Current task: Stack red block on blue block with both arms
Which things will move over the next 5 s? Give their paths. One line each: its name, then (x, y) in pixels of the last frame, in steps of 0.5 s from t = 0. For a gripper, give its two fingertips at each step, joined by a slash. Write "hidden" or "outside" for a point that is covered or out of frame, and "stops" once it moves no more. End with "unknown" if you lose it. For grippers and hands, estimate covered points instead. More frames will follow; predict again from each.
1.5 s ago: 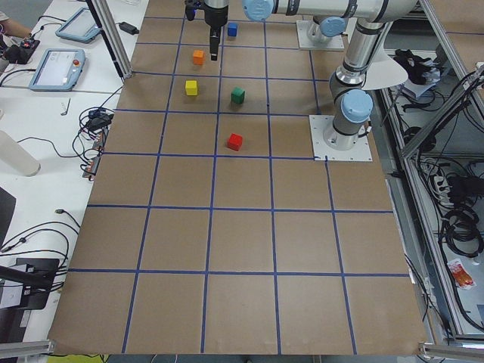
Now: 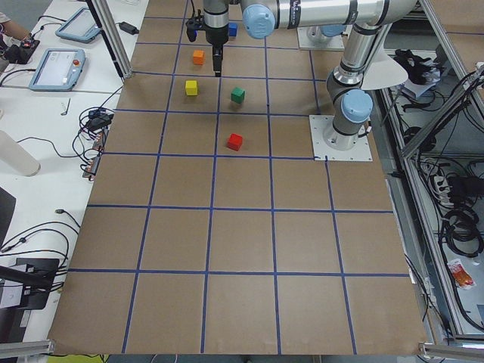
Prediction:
red block: (235, 141) (235, 141) (235, 141) (235, 141) (235, 141) (234, 141) (229, 129) (220, 106) (212, 86) (214, 81) (215, 76)
robot's left gripper: (219, 79)/(220, 63) (227, 112)/(228, 95) (232, 140)/(235, 124) (238, 145)/(242, 130) (237, 149)/(242, 134) (235, 148)/(239, 138) (231, 144)/(234, 135) (220, 122)/(223, 114) (215, 90)/(217, 81) (219, 77)/(220, 70) (219, 74)/(220, 67)

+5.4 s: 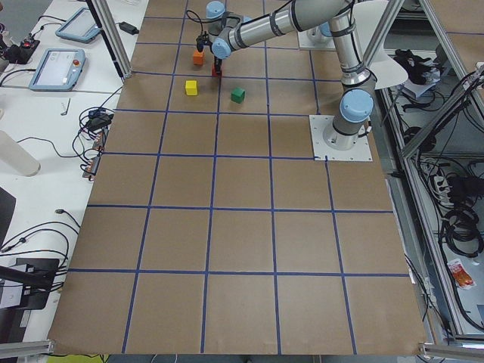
red block: (217, 71) (218, 71) (218, 72) (219, 72) (219, 72) (219, 72) (219, 72) (219, 72) (217, 68) (216, 64) (214, 53)
robot's left gripper: (220, 75)/(221, 68) (220, 75)/(221, 63) (210, 70)/(212, 56) (220, 60)/(222, 45) (224, 57)/(225, 42) (225, 60)/(227, 44) (224, 61)/(225, 46) (223, 61)/(224, 46) (219, 59)/(220, 44) stops
robot's right gripper: outside outside outside (233, 10)/outside (221, 37)/(221, 26) (216, 58)/(217, 46) (219, 69)/(219, 58) (221, 73)/(221, 62) (222, 76)/(221, 65) (220, 75)/(220, 69) (215, 56)/(215, 50)

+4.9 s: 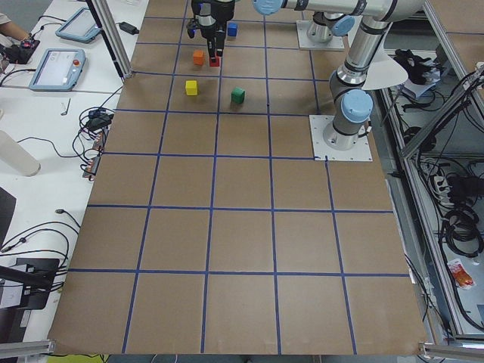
red block: (215, 61) (213, 25) hidden hidden hidden (231, 21) stops
robot's right gripper: (216, 62)/(216, 56) (215, 28)/(216, 22) (224, 11)/(224, 5) (229, 11)/(230, 5) (232, 19)/(232, 13) (233, 21)/(233, 15) (233, 21)/(233, 16) (235, 23)/(235, 16) (234, 17)/(234, 7) outside outside

